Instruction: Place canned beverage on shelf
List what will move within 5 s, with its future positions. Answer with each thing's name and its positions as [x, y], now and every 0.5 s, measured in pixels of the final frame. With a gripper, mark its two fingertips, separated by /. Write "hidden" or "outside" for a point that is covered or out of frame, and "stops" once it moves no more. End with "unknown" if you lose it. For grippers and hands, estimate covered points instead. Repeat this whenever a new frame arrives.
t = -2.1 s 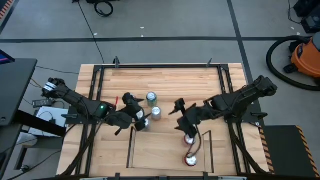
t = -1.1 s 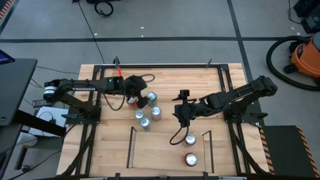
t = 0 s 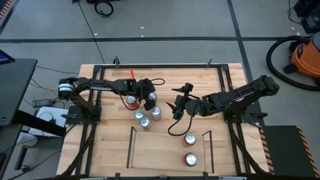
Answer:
dark green can: [152, 100] [153, 100] [155, 97] [164, 108] [166, 127] [170, 139] stops
robot's left gripper: [150, 92]/[155, 102] [152, 93]/[155, 102] [155, 91]/[158, 100] [167, 101]/[166, 112] [168, 120]/[167, 132] [171, 131]/[171, 143] [172, 132]/[170, 145] [174, 132]/[172, 146] [173, 124]/[171, 138] [159, 106]/[161, 119] [159, 100]/[161, 112]
robot's right gripper: [167, 102]/[172, 89] [167, 105]/[172, 92] [168, 106]/[173, 93] [176, 104]/[182, 92] [180, 100]/[188, 89] [181, 102]/[188, 90] [181, 102]/[188, 91] [181, 103]/[188, 91] [180, 103]/[187, 91] stops

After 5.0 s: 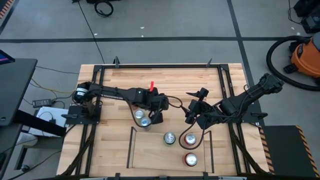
silver can with red lettering: hidden hidden hidden hidden hidden hidden [152, 130] [154, 143] [158, 159] [166, 164] [171, 165]
robot's left gripper: [159, 100]/[161, 112] [157, 100]/[161, 112] [154, 104]/[158, 116] [154, 106]/[158, 117] [154, 106]/[156, 115] [157, 108]/[159, 119] [153, 118]/[153, 130] [152, 133]/[152, 145] [156, 150]/[156, 162] [164, 154]/[163, 167] [171, 157]/[170, 171]

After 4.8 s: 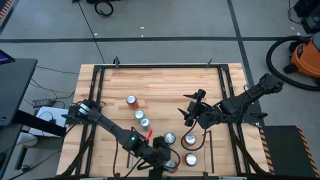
silver can with red lettering: [171, 165] [170, 165] hidden hidden hidden hidden [170, 157] stops
robot's left gripper: [169, 156]/[168, 169] [169, 156]/[168, 170] [171, 152]/[169, 164] [169, 152]/[167, 165] [170, 150]/[167, 164] [170, 149]/[166, 163] [166, 146]/[163, 160] [162, 141]/[160, 155] [162, 148]/[163, 164] [164, 147]/[166, 163] [165, 146]/[167, 161]

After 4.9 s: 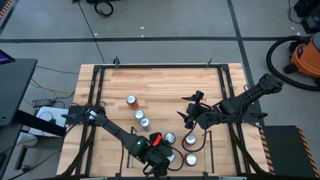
robot's left gripper: [165, 147]/[168, 162] [165, 146]/[165, 160] [165, 147]/[164, 158] [165, 148]/[163, 156] [165, 148]/[163, 155] [167, 149]/[165, 156] [167, 150]/[165, 158] [167, 152]/[165, 159] [155, 141]/[153, 148] [151, 122]/[150, 132] [152, 115]/[150, 128]

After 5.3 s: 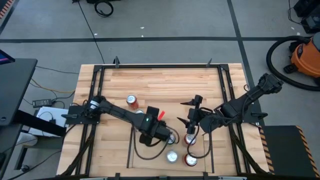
robot's left gripper: [153, 117]/[150, 129] [151, 115]/[149, 128] [147, 117]/[145, 128] [148, 119]/[147, 127] [152, 118]/[150, 127] [152, 121]/[150, 131] [151, 123]/[149, 133] [153, 133]/[150, 142] [155, 148]/[151, 158] [157, 152]/[152, 161] [157, 151]/[151, 161]

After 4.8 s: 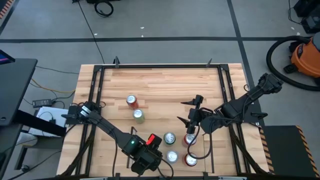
robot's left gripper: [156, 151]/[151, 160] [157, 150]/[151, 161] [154, 149]/[147, 160] [147, 128]/[144, 139] [148, 116]/[145, 125] [141, 107]/[140, 114] [130, 96]/[131, 103] [130, 91]/[131, 102] [132, 92]/[133, 104] [133, 94]/[132, 107] [133, 96]/[132, 108]

